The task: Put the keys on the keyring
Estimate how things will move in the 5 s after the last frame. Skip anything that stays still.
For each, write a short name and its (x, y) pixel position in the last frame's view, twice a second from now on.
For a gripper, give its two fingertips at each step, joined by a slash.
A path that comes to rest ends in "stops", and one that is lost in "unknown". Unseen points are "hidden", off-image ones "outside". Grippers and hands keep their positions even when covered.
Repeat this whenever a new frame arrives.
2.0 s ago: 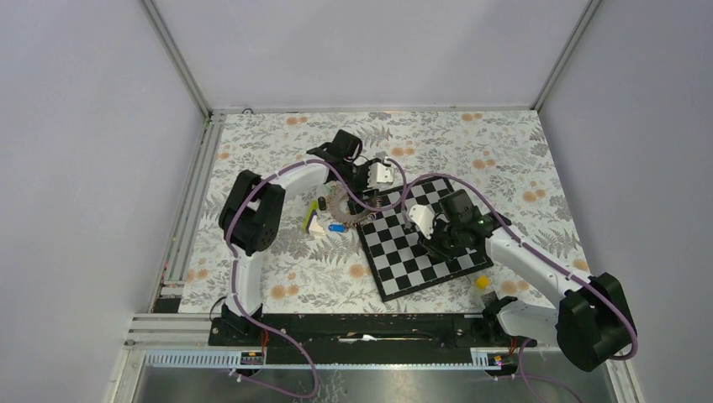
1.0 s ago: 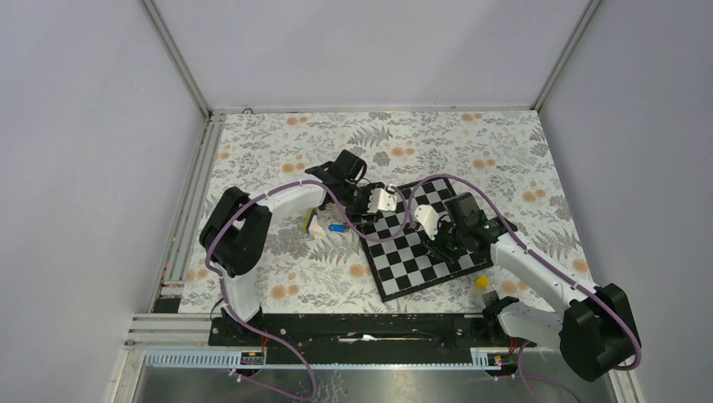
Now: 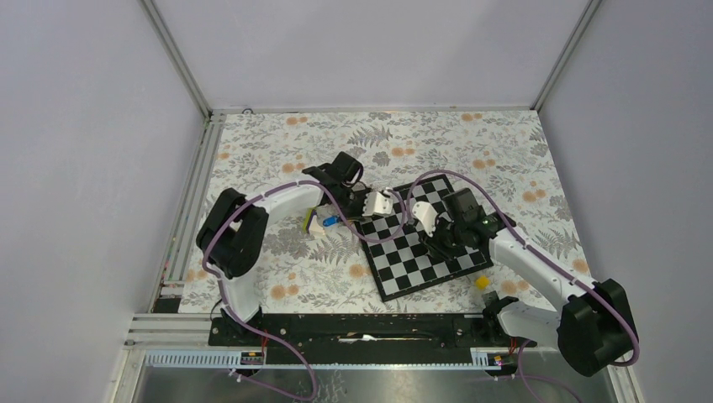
large metal keyring: (344, 209) (356, 210) (369, 210) (366, 200) (360, 188) (361, 189) (368, 203) (376, 216) stops
blue-headed key: (331, 222) (342, 234) (353, 247) (352, 227) (345, 211) (343, 213) (350, 225) (356, 238) (361, 240) (367, 244) (366, 246)
yellow-headed key: hidden hidden (358, 235) (358, 221) (351, 207) (348, 207) (354, 220) (359, 232) (362, 234) stops
black and white chessboard: (423, 236) (432, 247) (440, 258) (440, 253) stops
small yellow block: (482, 283) (491, 288) (500, 294) stops
robot's left gripper: (365, 219)/(365, 220) (361, 198)/(361, 199) (370, 197)/(370, 197) (368, 188)/(368, 188) (356, 168)/(357, 169) (367, 177)/(367, 178) (374, 192)/(374, 192) (377, 200)/(377, 201) stops
robot's right gripper: (431, 255)/(435, 247) (405, 220)/(408, 211) (386, 205)/(388, 195) (384, 203)/(386, 195) (386, 201)/(389, 192) (385, 202)/(387, 194) (384, 198)/(385, 193) (385, 203)/(385, 197) (380, 207)/(380, 201) (382, 208)/(382, 202) (386, 204)/(388, 195)

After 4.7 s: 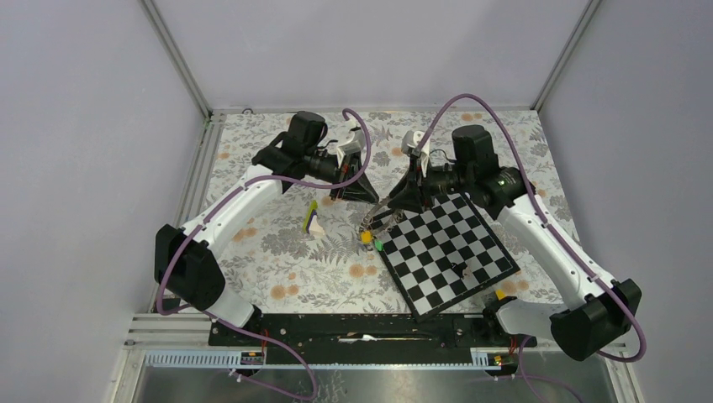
blue-headed key: (368, 246) (364, 245) (360, 244) (371, 244) (399, 245) (392, 247) (386, 248) (385, 247) (366, 249) (362, 253) (373, 256)
yellow-headed key: (365, 237) (364, 237) (362, 237) (375, 237) (403, 236) (395, 238) (386, 239) (386, 238) (369, 240) (371, 243) (383, 245)
green-headed key: (378, 244) (376, 240) (375, 237) (379, 236) (389, 238) (394, 240) (399, 241) (397, 240) (370, 244) (366, 250) (376, 256)
robot's left gripper: (379, 200)/(379, 200) (379, 200)/(379, 201) (379, 202)/(379, 202) (369, 183)/(366, 200) (379, 195)/(374, 213) (384, 202)/(383, 214) (388, 204)/(388, 205) (386, 206)/(386, 206) (380, 211)/(379, 211) (376, 216)/(376, 216) (383, 211)/(383, 211)
robot's right gripper: (387, 205)/(389, 196) (384, 204)/(386, 195) (380, 203)/(380, 203) (388, 201)/(388, 201) (391, 201)/(391, 201) (392, 199)/(392, 199) (393, 200)/(393, 200) (395, 200)/(395, 200) (396, 203)/(397, 199) (394, 206)/(397, 193) (384, 219)/(385, 208)

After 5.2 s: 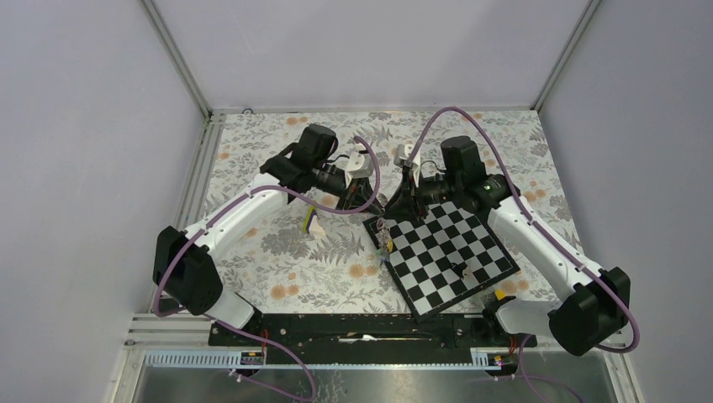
green-headed key: (382, 259) (380, 258) (377, 261) (382, 260) (381, 264) (380, 247) (377, 248) (378, 253) (381, 242) stops
robot's left gripper: (383, 212)/(383, 212) (378, 198)/(375, 210) (373, 202)/(370, 212) (381, 217)/(379, 222) (381, 217)/(380, 218) (381, 209)/(381, 209) (379, 206)/(379, 206) (384, 209)/(384, 209) (385, 202)/(384, 213) (391, 194)/(390, 202) (392, 199)/(390, 207)
robot's right gripper: (383, 216)/(384, 209) (384, 212)/(384, 212) (385, 215)/(385, 215) (381, 214)/(381, 214) (381, 216)/(381, 216) (385, 217)/(385, 206) (388, 213)/(389, 200) (386, 207)/(386, 203) (386, 204)/(386, 204) (395, 206)/(395, 206) (394, 205)/(394, 205)

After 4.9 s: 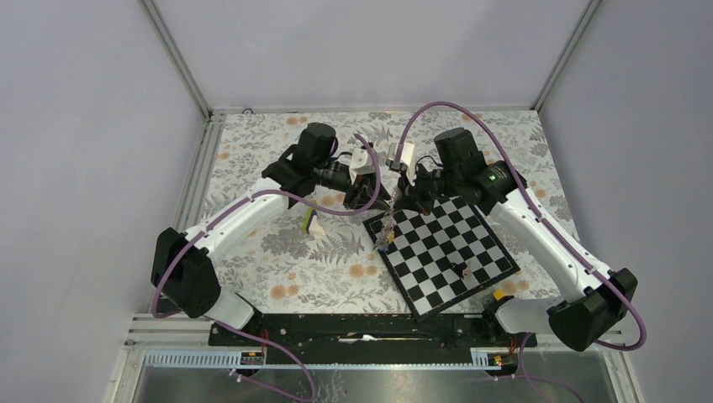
blue-headed key: (382, 247) (390, 247) (396, 245) (401, 244) (403, 244) (397, 247) (397, 244) (391, 239) (394, 249) (392, 252) (386, 251)
yellow-headed key: (390, 236) (397, 236) (399, 234) hidden hidden (403, 235) (404, 232) (393, 232) (405, 230) (405, 231) (397, 233)
green-headed key: (380, 247) (389, 246) (394, 244) (396, 243) (395, 244) (388, 244) (390, 243) (388, 240) (382, 246) stops
robot's right gripper: (394, 206)/(394, 206) (393, 205)/(393, 205) (402, 197)/(405, 188) (400, 195)/(402, 187) (396, 200)/(397, 194) (395, 200)/(395, 195) (394, 199)/(394, 199) (396, 200)/(396, 200) (396, 200)/(396, 200) (395, 200)/(395, 200) (407, 194)/(412, 184)

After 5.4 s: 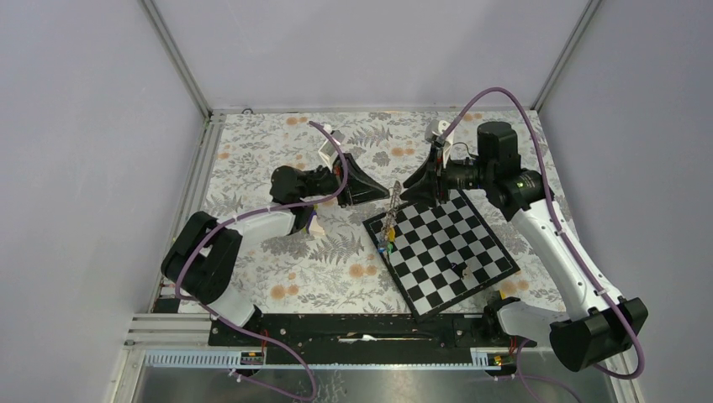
large metal keyring: (391, 212) (392, 212) (393, 212) (393, 215) (395, 222) (396, 224) (395, 220) (395, 220) (394, 220) (389, 233) (383, 250)
blue-headed key: (382, 250) (390, 248) (398, 244) (399, 245) (394, 252) (391, 256) (391, 254) (393, 253) (395, 253) (387, 263) (364, 279)
yellow-headed key: (391, 235) (398, 232) (406, 229) (406, 231) (402, 236) (400, 239) (401, 239) (402, 242) (402, 244) (393, 256) (371, 271)
green-headed key: (389, 248) (392, 245) (395, 239) (392, 243) (390, 253) (389, 258) (390, 256) (392, 254) (394, 252) (386, 264) (367, 282)
robot's left gripper: (390, 192)/(390, 192) (391, 193)/(391, 193) (392, 193)/(392, 193) (397, 187)/(396, 194) (399, 196)/(399, 200) (398, 202)/(398, 205) (398, 201)/(397, 206) (398, 203)/(398, 205) (397, 209)/(397, 209) (391, 214)/(391, 214) (383, 237)/(383, 237)
robot's right gripper: (400, 196)/(403, 185) (396, 199)/(397, 191) (394, 195)/(395, 194) (396, 198)/(396, 198) (400, 202)/(400, 202) (400, 202)/(400, 202) (399, 203)/(399, 203) (399, 204)/(399, 204) (399, 209)/(401, 200) (416, 198)/(422, 183) (415, 203)/(420, 187)

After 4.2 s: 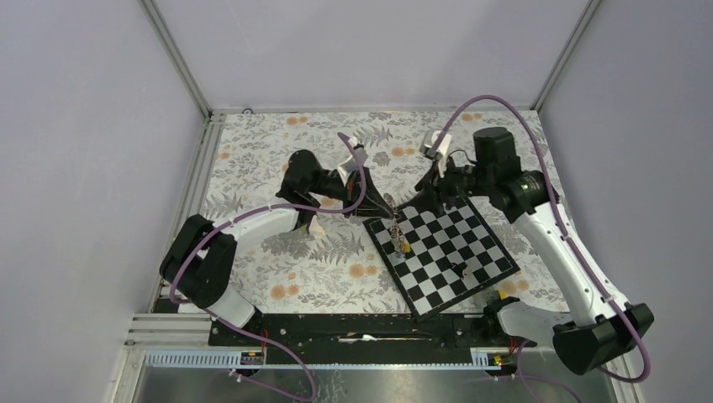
large metal keyring: (393, 223) (387, 240) (380, 257) (384, 262) (362, 270) (358, 263) (363, 258) (374, 246) (392, 209) (389, 192) (379, 174)
blue-headed key: (400, 254) (378, 269) (355, 285) (364, 289) (337, 306) (340, 313) (334, 293) (334, 276) (365, 242) (389, 233) (396, 200)
yellow-headed key: (405, 247) (384, 262) (363, 276) (366, 283) (355, 295) (347, 300) (342, 284) (349, 262) (378, 229) (394, 208) (394, 185)
green-headed key: (398, 254) (379, 271) (360, 289) (366, 290) (350, 301) (355, 306) (355, 285) (346, 285) (376, 251) (390, 238) (389, 223)
robot's left gripper: (394, 215)/(394, 215) (388, 216)/(388, 216) (378, 244)/(378, 245) (375, 256)/(375, 256) (363, 248)/(362, 248) (350, 245)/(350, 245) (351, 243)/(351, 244) (381, 215)/(381, 215) (396, 171)/(396, 171) (385, 152)/(385, 152) (389, 135)/(389, 135)
robot's right gripper: (409, 203)/(414, 189) (416, 201)/(422, 186) (415, 203)/(420, 188) (414, 209)/(419, 194) (415, 222)/(420, 208) (416, 224)/(420, 210) (416, 225)/(419, 211) (418, 205)/(421, 188) (417, 190)/(423, 173) (433, 167)/(445, 150) (411, 174)/(417, 157)

